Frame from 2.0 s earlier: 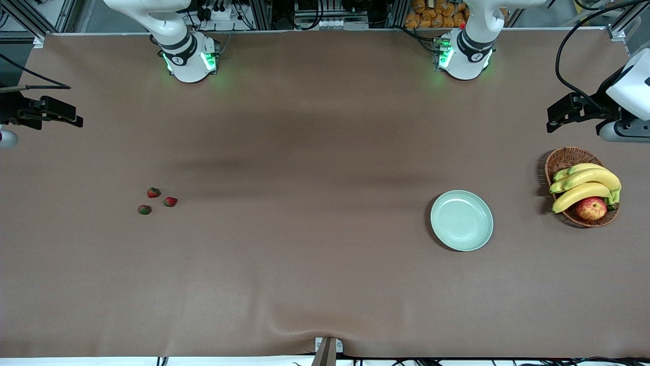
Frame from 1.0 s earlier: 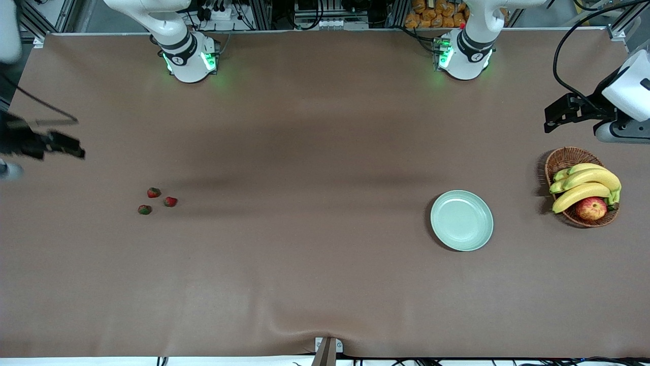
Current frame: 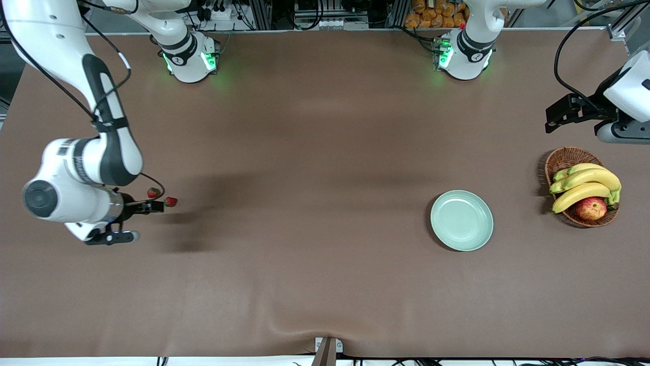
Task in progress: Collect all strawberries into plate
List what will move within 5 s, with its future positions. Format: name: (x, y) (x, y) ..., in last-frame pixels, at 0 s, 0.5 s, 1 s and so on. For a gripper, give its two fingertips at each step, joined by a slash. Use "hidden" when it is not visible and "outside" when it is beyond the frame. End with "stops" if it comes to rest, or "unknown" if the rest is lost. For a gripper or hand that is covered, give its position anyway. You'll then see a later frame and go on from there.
red strawberry: (171, 201) hidden hidden hidden hidden hidden hidden hidden hidden (307, 196) (307, 196)
robot's left gripper: (548, 130)/(593, 132) (547, 130)/(592, 132) (548, 130)/(593, 131) (544, 128)/(588, 130) (542, 127)/(586, 129) (533, 132)/(575, 132) (511, 141)/(549, 137) (468, 156)/(504, 147) (432, 165)/(466, 154) (403, 179)/(434, 167) (357, 199)/(384, 184)
robot's right gripper: (132, 211)/(161, 209) (147, 206)/(173, 204) (157, 204)/(182, 202) (164, 202)/(181, 200) (169, 201)/(179, 200) (179, 214)/(189, 212) (257, 189)/(267, 188) (299, 186)/(309, 186) (297, 192)/(308, 192) (274, 202)/(301, 203) (170, 213)/(198, 217)

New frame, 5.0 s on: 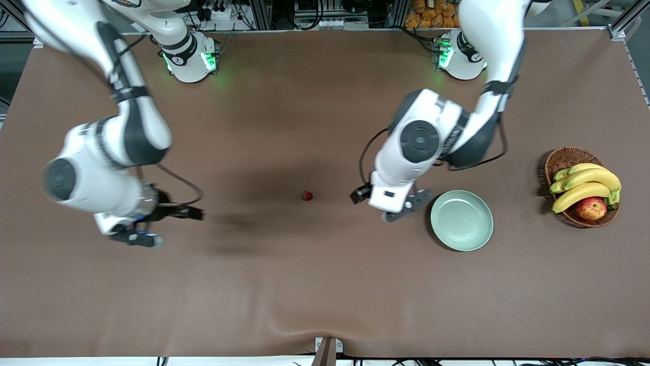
red strawberry: (307, 196) (307, 196) hidden hidden hidden hidden hidden hidden hidden (453, 226) (459, 227)
robot's left gripper: (358, 199)/(385, 184) (304, 201)/(325, 184) (301, 202)/(310, 178) (304, 203)/(304, 178) (307, 211)/(305, 186) (306, 208)/(305, 185) (304, 203)/(304, 194) (326, 215)/(325, 206) (412, 234)/(409, 223) (453, 233)/(451, 223) (461, 231)/(459, 221)
robot's right gripper: (171, 213)/(199, 217) (115, 216)/(144, 216) (112, 224)/(138, 222) (124, 217)/(149, 214) (131, 212)/(155, 210) (141, 208)/(152, 206) (142, 208)/(151, 207) (161, 218)/(170, 215) (220, 207)/(229, 205) (278, 196)/(287, 195) (303, 193)/(312, 192)

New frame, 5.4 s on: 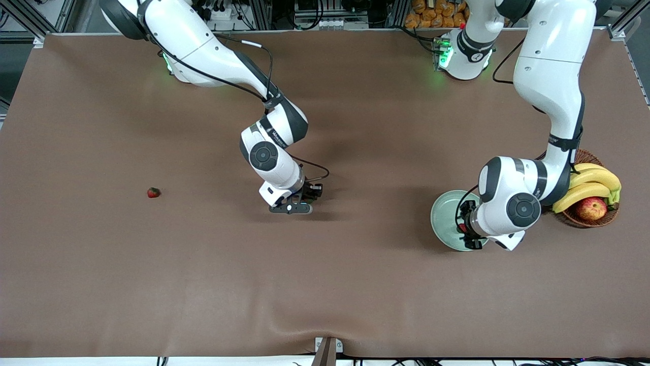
dark red strawberry: hidden hidden (311, 197) hidden hidden hidden hidden hidden hidden (449, 238) (442, 228)
robot's left gripper: (463, 238)/(459, 220) (418, 239)/(419, 211) (351, 222)/(359, 196) (303, 213)/(318, 193) (296, 209)/(316, 195) (297, 208)/(317, 194) (302, 201)/(310, 196) (325, 216)/(330, 209) (433, 253)/(434, 242) (450, 242)/(450, 232) (443, 235)/(445, 219)
robot's right gripper: (304, 197)/(316, 197) (279, 208)/(304, 210) (201, 208)/(228, 212) (139, 208)/(165, 208) (132, 206)/(157, 204) (138, 198)/(163, 196) (141, 194)/(166, 191) (142, 192)/(164, 190) (146, 194)/(161, 192) (148, 197)/(157, 195) (163, 210)/(173, 209)

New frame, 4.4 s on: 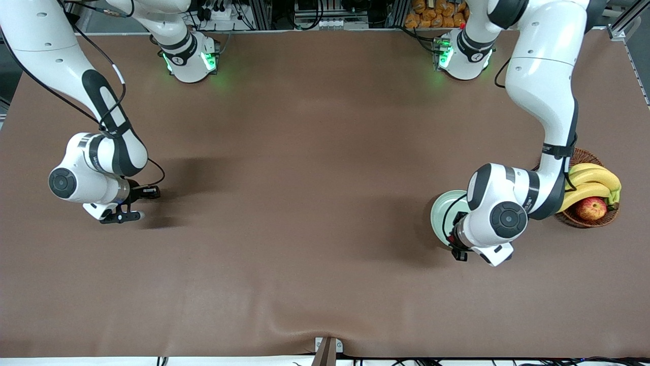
dark red strawberry: (451, 240) (442, 228) stops
robot's left gripper: (452, 245)/(452, 235) (443, 233)/(444, 221) (437, 238)/(442, 210) (392, 221)/(405, 196) (386, 221)/(402, 198) (371, 221)/(388, 200) (343, 210)/(361, 191) (314, 195)/(334, 179) (297, 195)/(317, 180) (290, 199)/(314, 190) (287, 198)/(311, 191)
robot's right gripper: (149, 195)/(158, 194) (152, 208)/(162, 207) (232, 197)/(242, 197) (278, 185)/(288, 183) (295, 194)/(305, 193) (284, 202)/(309, 199) (218, 192)/(249, 193) (96, 164)/(133, 165) (39, 153)/(75, 153) (30, 144)/(68, 144) (32, 150)/(70, 150)

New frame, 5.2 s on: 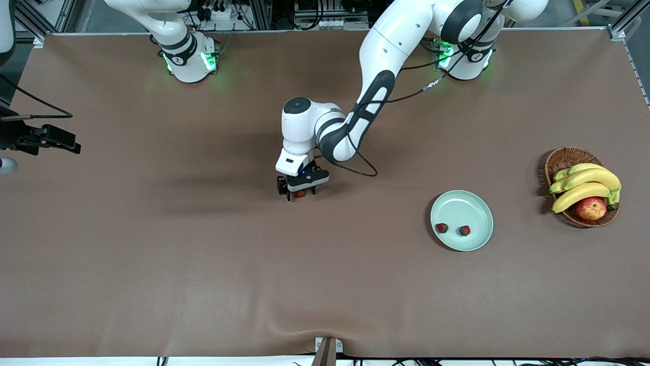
red strawberry: (300, 193) (299, 196) (299, 196) hidden hidden hidden (457, 209) stops
robot's left gripper: (288, 199)/(311, 192) (294, 199)/(303, 197) (295, 200)/(303, 198) (346, 230)/(353, 224) (444, 253)/(446, 244) (475, 234)/(476, 225) (463, 217)/(467, 203) (508, 230)/(519, 200) (547, 206)/(569, 179) (550, 154)/(590, 140) (541, 128)/(585, 127)
robot's right gripper: (40, 151)/(78, 150) (47, 153)/(86, 150) (45, 156)/(84, 153) (45, 157)/(84, 154) (44, 157)/(83, 155) (37, 157)/(78, 155) (15, 148)/(59, 145) (31, 123)/(72, 120) stops

